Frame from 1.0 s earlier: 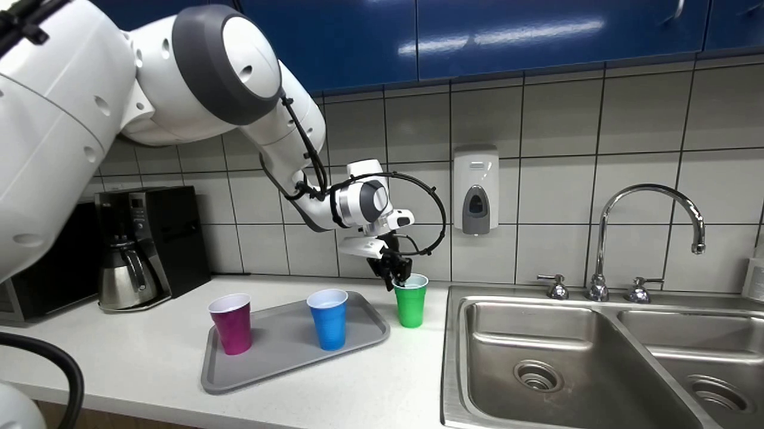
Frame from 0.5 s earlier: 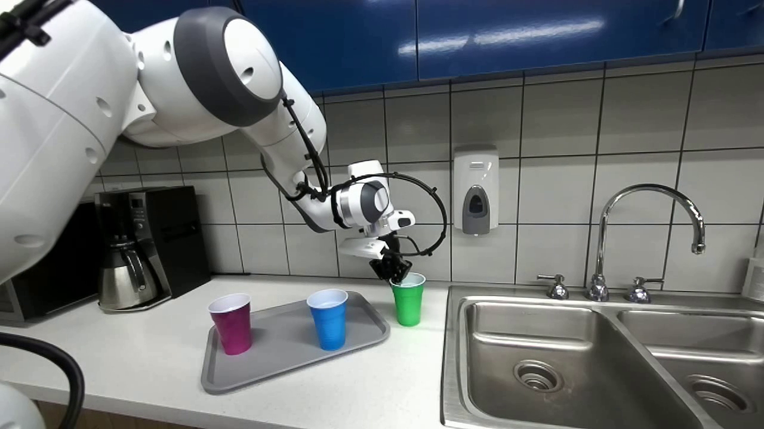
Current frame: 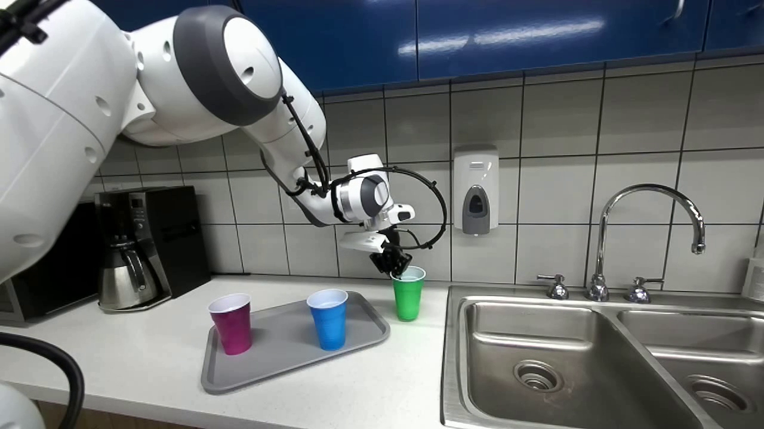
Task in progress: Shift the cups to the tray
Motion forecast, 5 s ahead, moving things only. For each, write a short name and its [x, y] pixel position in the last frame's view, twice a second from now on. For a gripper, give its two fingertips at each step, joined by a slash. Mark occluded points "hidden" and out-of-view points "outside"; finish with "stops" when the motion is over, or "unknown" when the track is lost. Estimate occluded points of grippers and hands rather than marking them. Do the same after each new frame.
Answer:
green plastic cup: [408, 293] [394, 281] [375, 273] [353, 273] [341, 279] [332, 285] stops
gripper: [399, 286]/[398, 286] [390, 274]/[389, 274] [367, 266]/[366, 266] [340, 266]/[338, 266] [323, 274]/[321, 274] [321, 281]/[319, 282] [322, 285]/[320, 285] [328, 285]/[316, 287] [335, 270]/[308, 275] [339, 253]/[310, 259] [342, 256]/[310, 261]

